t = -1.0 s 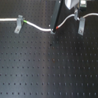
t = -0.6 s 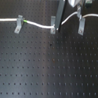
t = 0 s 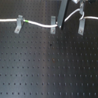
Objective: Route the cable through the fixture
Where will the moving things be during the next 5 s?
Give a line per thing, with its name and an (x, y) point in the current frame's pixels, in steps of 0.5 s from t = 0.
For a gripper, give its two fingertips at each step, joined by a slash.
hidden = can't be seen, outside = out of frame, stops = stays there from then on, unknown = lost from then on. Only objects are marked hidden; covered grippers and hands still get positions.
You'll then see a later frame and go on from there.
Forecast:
white cable with tape marks: (54, 26) (54, 26) (55, 27) (56, 26) (56, 26) (56, 26) (56, 23) (55, 19) (55, 14) (55, 13) (55, 14)
robot gripper: (81, 14)/(83, 14) (79, 15)/(80, 14) (74, 15)/(75, 14) (74, 13)/(75, 12) (73, 10)/(74, 9) (73, 7)/(74, 6) (72, 4)/(74, 3) outside outside (79, 2)/(81, 1) (78, 3)/(80, 2)

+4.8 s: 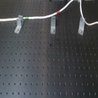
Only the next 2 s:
robot gripper: (79, 2)/(80, 2) (78, 3)/(80, 3) (77, 6)/(79, 5) (76, 7)/(77, 6) (75, 7)/(76, 6)

